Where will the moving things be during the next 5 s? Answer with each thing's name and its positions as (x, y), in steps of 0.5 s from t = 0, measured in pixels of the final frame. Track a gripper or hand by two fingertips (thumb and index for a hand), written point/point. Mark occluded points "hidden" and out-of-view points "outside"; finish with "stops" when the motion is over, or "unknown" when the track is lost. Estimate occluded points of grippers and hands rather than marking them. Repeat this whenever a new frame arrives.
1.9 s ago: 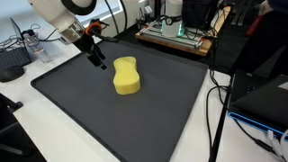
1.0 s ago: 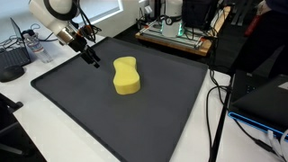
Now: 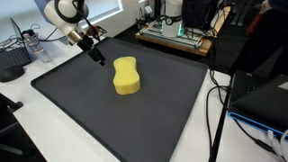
gripper: (105, 60)/(104, 65) (107, 55)/(104, 56) (111, 52)/(108, 51) (116, 48)/(114, 46) (123, 45)/(122, 44) (129, 43)/(132, 44) (130, 42)/(134, 43) (132, 37)/(140, 39) (139, 30)/(154, 32) (140, 32)/(157, 37) (140, 33)/(158, 42)

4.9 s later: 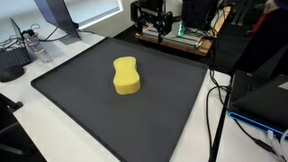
red bottle: (259, 24) (262, 24) (266, 26) (264, 26) (257, 26) (255, 26) (254, 26) (253, 26) (251, 25) (249, 25) (247, 25)
human hand: (266, 5)/(265, 13) (268, 5)/(268, 13) outside outside (264, 5)/(262, 13) (262, 6)/(261, 14) (261, 6)/(260, 14) (259, 6)/(258, 14) (257, 6)/(256, 14) (256, 6)/(255, 14) (253, 6)/(252, 14)
gripper: (140, 33)/(158, 42) (143, 38)/(160, 50) (142, 47)/(156, 64) (135, 52)/(147, 70) (135, 53)/(145, 72) (126, 59)/(125, 81) (113, 61)/(108, 82) (98, 59)/(90, 78) (88, 56)/(78, 71) (87, 53)/(79, 66) (93, 45)/(88, 56)

